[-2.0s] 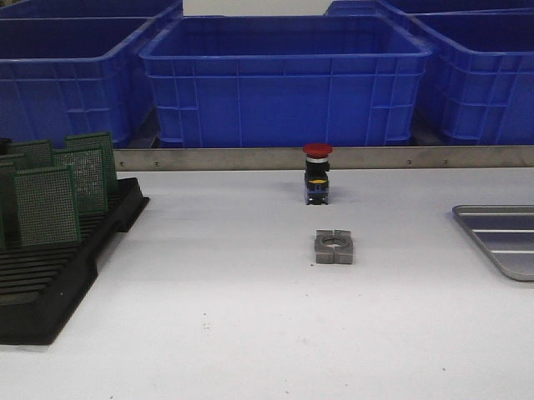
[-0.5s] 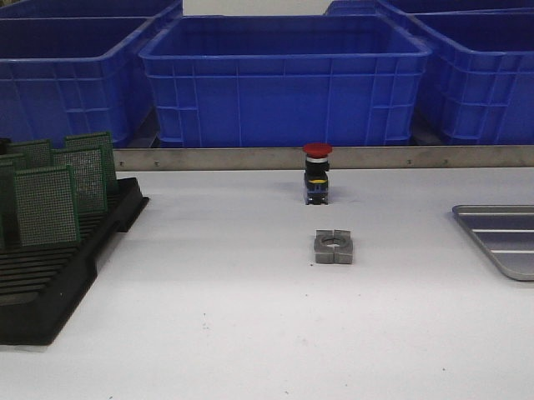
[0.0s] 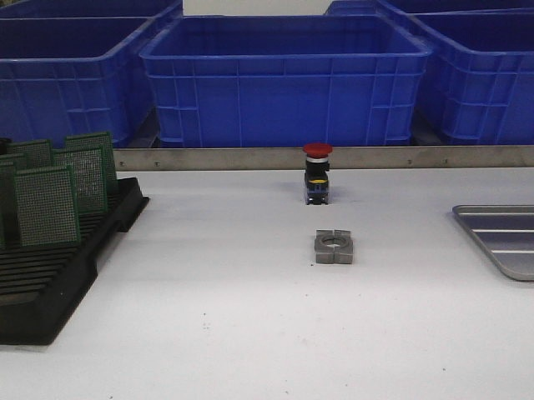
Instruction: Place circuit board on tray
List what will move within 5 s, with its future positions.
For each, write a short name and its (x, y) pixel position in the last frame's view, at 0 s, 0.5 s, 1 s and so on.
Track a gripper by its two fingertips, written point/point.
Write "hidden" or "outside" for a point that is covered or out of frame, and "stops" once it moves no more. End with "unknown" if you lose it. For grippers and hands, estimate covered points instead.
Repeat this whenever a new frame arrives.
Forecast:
green perforated circuit board: (47, 207) (47, 207) (47, 207) (47, 207) (47, 207) (47, 207) (47, 207) (47, 207) (44, 201) (69, 154) (150, 59)
robot's left gripper: outside outside outside (2, 75)/outside (32, 122)/(14, 138) (38, 156)/(20, 172) (36, 156)/(18, 173) (41, 190)/(23, 206) (29, 200)/(28, 202) (45, 149)/(44, 149) (117, 28)/(116, 28)

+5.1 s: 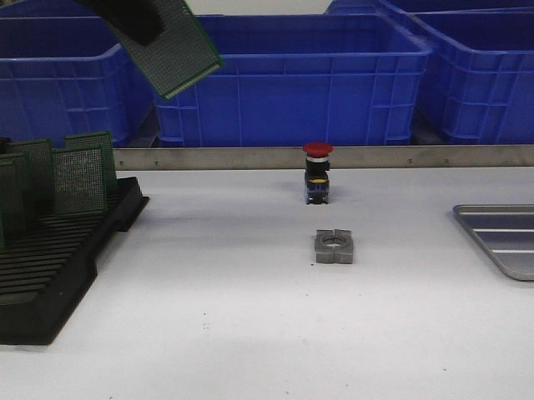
green perforated circuit board: (164, 42) (249, 47) (250, 47) (250, 47) (250, 47) (250, 47) (250, 47) (253, 49) (326, 40) (530, 41) (532, 160)
robot's left gripper: (142, 29)/(142, 29) (235, 39)/(234, 39) (235, 39)/(234, 39) (235, 39)/(234, 39) (235, 39)/(234, 39) (235, 39)/(234, 39) (235, 39)/(234, 39) (235, 39)/(233, 41) (240, 34)/(226, 48) stops
robot's right gripper: outside outside outside outside outside outside (278, 44)/(289, 49) (273, 51)/(274, 51) (345, 32)/(345, 32) outside outside

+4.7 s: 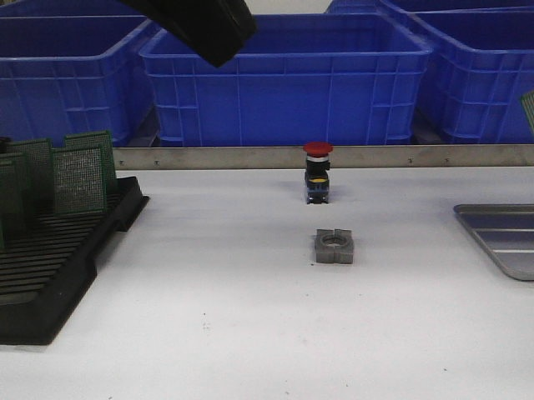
green perforated circuit board: (532, 108) (532, 197) (526, 216) (517, 234) (511, 242) stops
robot's left gripper: (240, 34)/(226, 48) (240, 34)/(226, 48) (240, 34)/(226, 48) (240, 34)/(226, 48) (241, 34)/(227, 47) (146, 52)/(119, 78) (58, 84)/(38, 109) (68, 117)/(52, 144) (74, 129)/(60, 157) (76, 137)/(62, 165) (77, 163)/(61, 189)

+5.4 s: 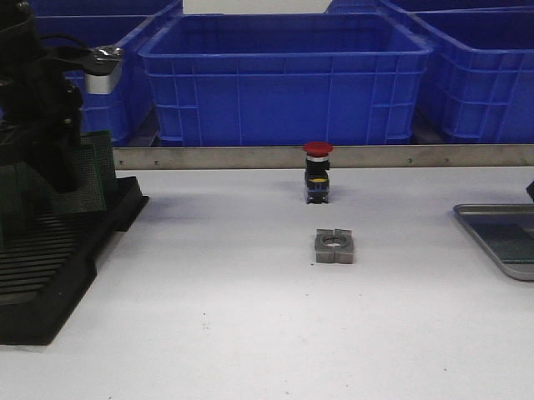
green perforated circuit board: (74, 181) (70, 173) (116, 96) (296, 54) (333, 119) (340, 132) (340, 132) (340, 132) (345, 131) (350, 130) (448, 144)
robot's left gripper: (73, 170)/(65, 184) (62, 174)/(62, 175) (107, 101)/(107, 101) (276, 53)/(276, 54) (331, 137)/(331, 138) (331, 138)/(331, 139) (331, 138)/(331, 139) (332, 138)/(332, 139) (333, 138)/(333, 138) (334, 127)/(339, 146) (334, 126)/(340, 146)
robot's right gripper: outside outside outside outside (516, 158)/(532, 187) (457, 79)/(461, 88) (399, 85)/(397, 90) (382, 141)/(379, 143) (370, 148)/(370, 148) (374, 146)/(374, 146) (524, 121)/(524, 122)

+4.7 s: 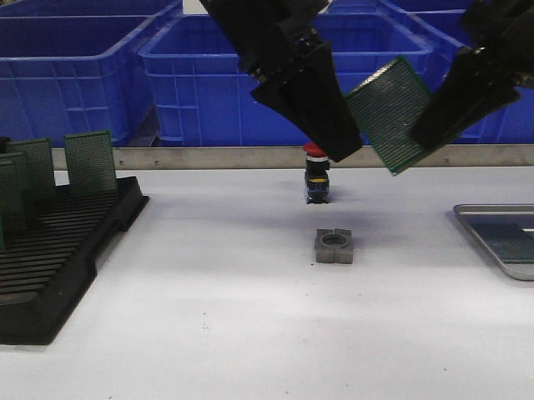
green perforated circuit board: (397, 115) (483, 163) (531, 207) (523, 233) (518, 243) (516, 247) stops
robot's left gripper: (334, 127)/(339, 147) (335, 126)/(340, 146) (335, 126)/(340, 146) (334, 126)/(340, 146) (334, 126)/(340, 146) (317, 24)/(344, 32) outside outside outside outside outside
robot's right gripper: (419, 131)/(419, 131) outside outside outside outside outside outside outside outside stops

